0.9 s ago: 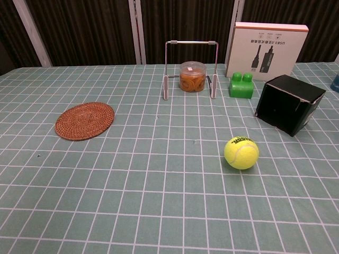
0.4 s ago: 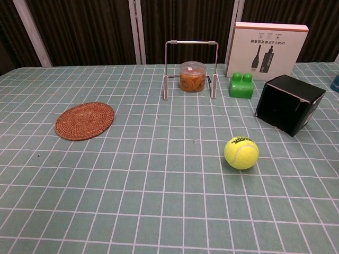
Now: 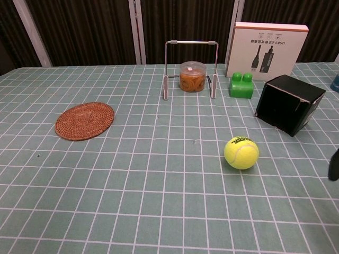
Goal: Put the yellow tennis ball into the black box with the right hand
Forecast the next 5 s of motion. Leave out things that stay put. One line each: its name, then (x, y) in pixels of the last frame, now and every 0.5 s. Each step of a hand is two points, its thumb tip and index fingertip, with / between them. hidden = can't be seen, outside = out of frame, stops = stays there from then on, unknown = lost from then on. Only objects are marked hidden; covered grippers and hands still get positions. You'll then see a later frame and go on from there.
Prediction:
yellow tennis ball: (242, 153) (242, 153) (242, 153) (242, 153) (242, 153) (242, 153) (247, 146) (249, 137) (254, 128) (261, 120) (272, 114)
black and silver robot hand: (338, 198)/(333, 179) (281, 221)/(268, 213) (233, 189)/(219, 172) (204, 171)/(191, 147) (207, 181)/(192, 153) (213, 181)/(197, 154) (226, 172)/(208, 147) (237, 159)/(220, 135) (241, 147)/(228, 120) (245, 136)/(235, 107) (252, 129)/(243, 103)

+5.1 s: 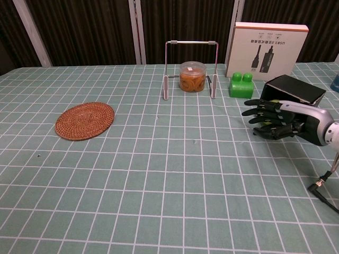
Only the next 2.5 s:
yellow tennis ball: (274, 113) (279, 109) (284, 106) stops
black and silver robot hand: (254, 129)/(244, 103) (263, 125)/(252, 99) (268, 122)/(256, 94) (278, 140)/(261, 103) (289, 161)/(265, 114) outside

